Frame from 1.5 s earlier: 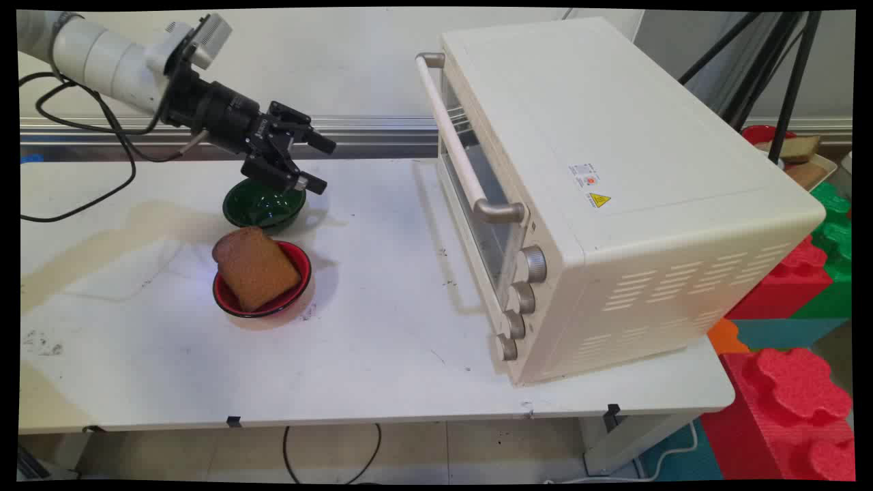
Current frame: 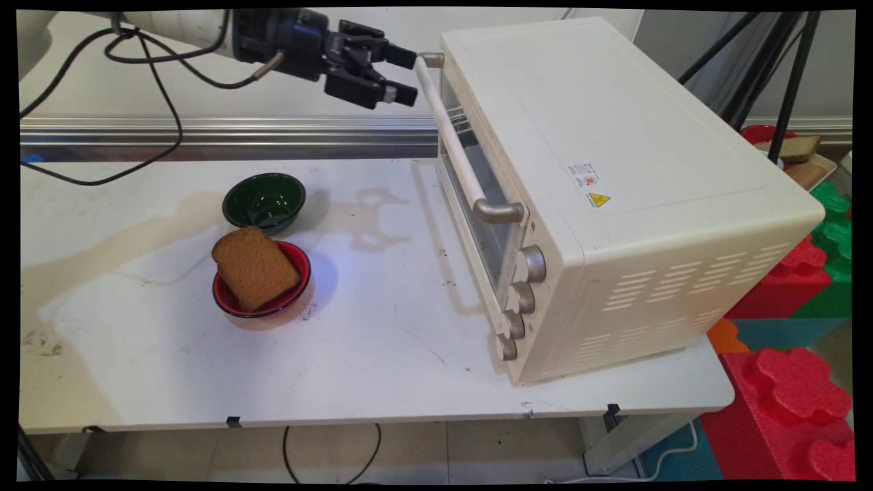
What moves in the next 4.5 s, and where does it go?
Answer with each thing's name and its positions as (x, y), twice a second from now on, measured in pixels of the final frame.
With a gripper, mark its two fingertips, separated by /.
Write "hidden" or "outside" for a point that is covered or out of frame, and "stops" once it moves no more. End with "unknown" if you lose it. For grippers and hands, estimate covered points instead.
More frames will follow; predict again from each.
glass oven door with handle: (473, 183) (473, 183) (473, 183) (469, 184) (453, 190) (434, 197) (417, 209) (401, 224) (394, 234) (393, 239)
black robot gripper: (416, 61)/(415, 97) (444, 86)/(440, 97) (454, 97)/(450, 105) (451, 103)/(447, 111) (428, 118)/(424, 126) (401, 136)/(396, 144) (373, 161)/(369, 169) (345, 190)/(341, 198) (334, 211)/(330, 219) (333, 222)/(329, 230)

